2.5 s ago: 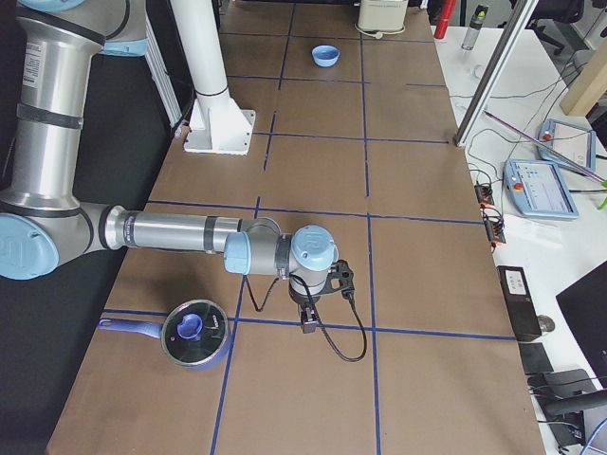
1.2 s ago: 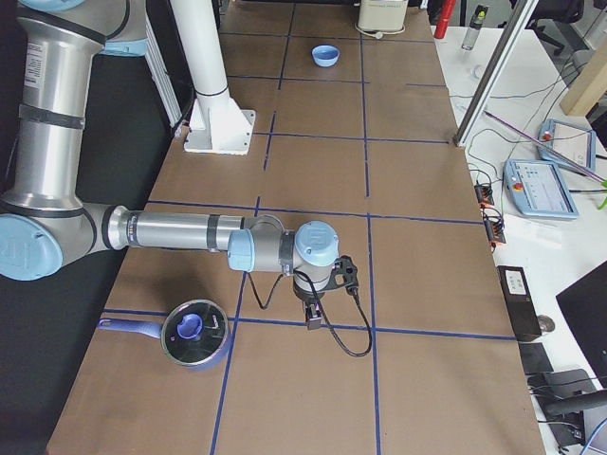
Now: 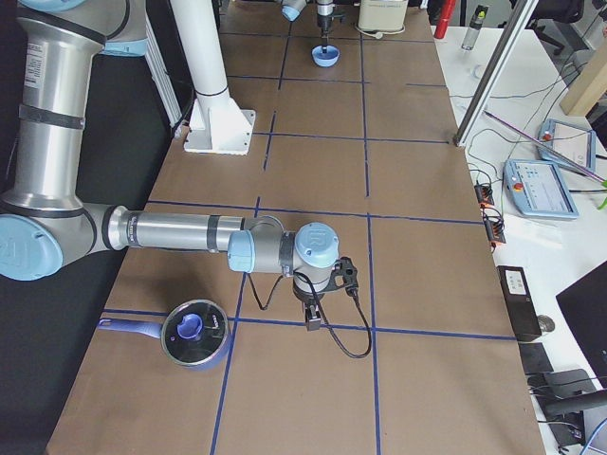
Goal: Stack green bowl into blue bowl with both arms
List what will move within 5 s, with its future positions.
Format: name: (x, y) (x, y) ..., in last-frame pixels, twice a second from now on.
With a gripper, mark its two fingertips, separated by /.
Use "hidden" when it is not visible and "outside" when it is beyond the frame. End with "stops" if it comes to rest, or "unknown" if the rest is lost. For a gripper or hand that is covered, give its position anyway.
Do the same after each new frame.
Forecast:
blue bowl: (325, 56) (328, 69) (331, 83) (332, 100) (328, 127) stops
robot's left gripper: (324, 50)/(324, 56) (323, 55)/(323, 55) (334, 59)/(334, 59) (327, 99)/(327, 100) (323, 122)/(323, 122) (323, 122)/(323, 124) (332, 90)/(334, 97) (353, 40)/(349, 47) outside/(340, 4) outside outside
robot's right gripper: (303, 291)/(309, 323) (302, 292)/(309, 324) (302, 292)/(309, 324) (303, 291)/(309, 324) (303, 291)/(309, 324) (303, 291)/(309, 323) (318, 281)/(323, 312) (325, 271)/(331, 302) (326, 271)/(331, 302) (325, 272)/(329, 303) (322, 255)/(323, 282)

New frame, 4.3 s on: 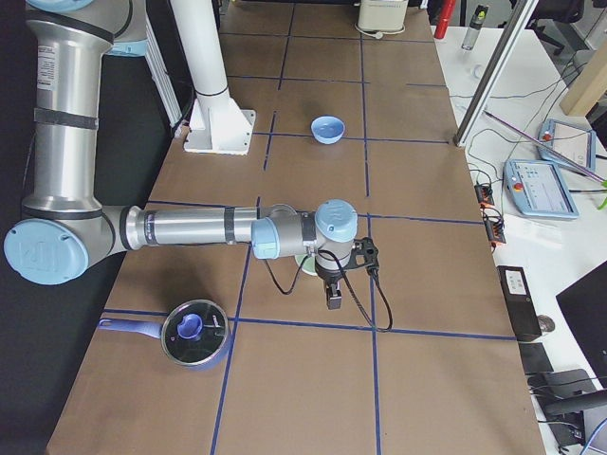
green bowl: (314, 259) (314, 259) (314, 259) (315, 256) (321, 243) (347, 189) (338, 154) (329, 121) stops
robot's right gripper: (325, 273)/(331, 303) (325, 260)/(327, 289) (317, 259)/(318, 285) (317, 268)/(317, 280) (320, 262)/(320, 263) (343, 205)/(343, 206) (338, 142)/(338, 143) (322, 134)/(322, 135) stops

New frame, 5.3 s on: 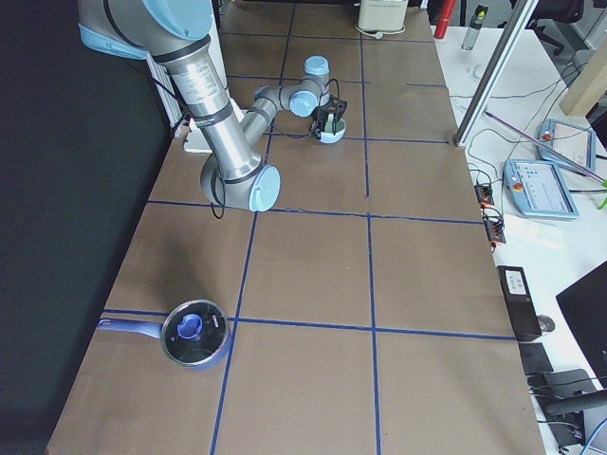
robot's right gripper: (321, 135)/(319, 139) (335, 123)/(327, 139) (359, 151)/(357, 169) (365, 224)/(372, 249) (330, 282)/(337, 314) (317, 295)/(322, 328) stops

